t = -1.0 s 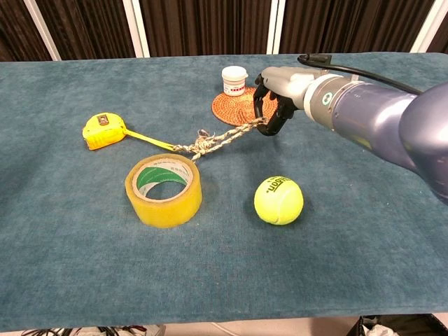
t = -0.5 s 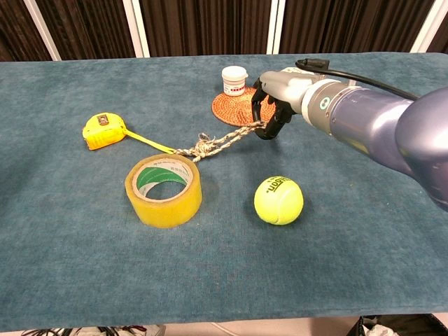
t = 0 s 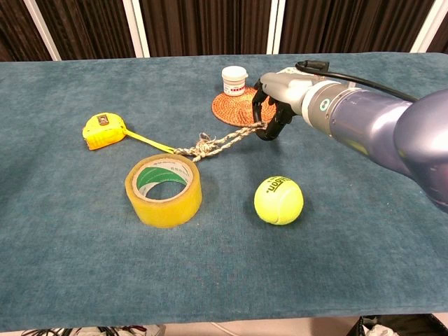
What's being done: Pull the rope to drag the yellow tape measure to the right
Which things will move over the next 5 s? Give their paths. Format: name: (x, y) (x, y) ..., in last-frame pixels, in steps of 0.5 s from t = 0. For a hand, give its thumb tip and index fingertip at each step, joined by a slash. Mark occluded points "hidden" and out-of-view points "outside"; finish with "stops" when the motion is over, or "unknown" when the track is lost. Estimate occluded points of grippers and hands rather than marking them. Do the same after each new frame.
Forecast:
yellow tape measure: (104, 131) (106, 131) (158, 134) (242, 135) (328, 133) (363, 132) stops
knotted beige rope: (216, 143) (227, 124) (284, 110) (368, 93) (421, 89) hidden (411, 129) stops
five-fingered robot hand: (259, 125)/(258, 131) (277, 115)/(277, 122) (336, 93)/(335, 101) (404, 71)/(403, 78) outside outside (437, 91)/(447, 94) outside outside outside outside

